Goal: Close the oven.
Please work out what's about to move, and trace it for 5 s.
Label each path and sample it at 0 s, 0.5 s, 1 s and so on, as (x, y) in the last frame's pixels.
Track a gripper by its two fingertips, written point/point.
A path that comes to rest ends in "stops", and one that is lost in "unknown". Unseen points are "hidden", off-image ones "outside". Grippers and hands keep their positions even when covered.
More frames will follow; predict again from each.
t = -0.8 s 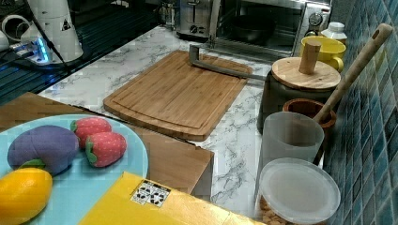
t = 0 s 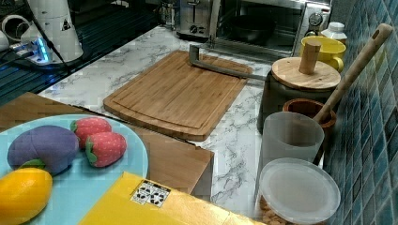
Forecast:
toaster oven door: (241, 62) (241, 62) (241, 62) (241, 62) (241, 62) (241, 62) (241, 62) (241, 62) (241, 62) (245, 50) (249, 38)
robot gripper: outside outside (214, 41)/(210, 40) (224, 50)/(219, 48) (233, 61)/(228, 59) (232, 68)/(226, 66) (233, 66)/(228, 64) (234, 66)/(228, 64) (233, 67)/(228, 65) (237, 48)/(233, 46) (242, 29)/(237, 27)

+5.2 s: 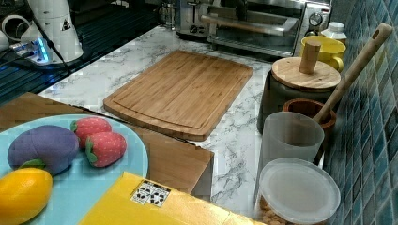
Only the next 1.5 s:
toaster oven door: (250, 33) (252, 29) (254, 25) (256, 22)

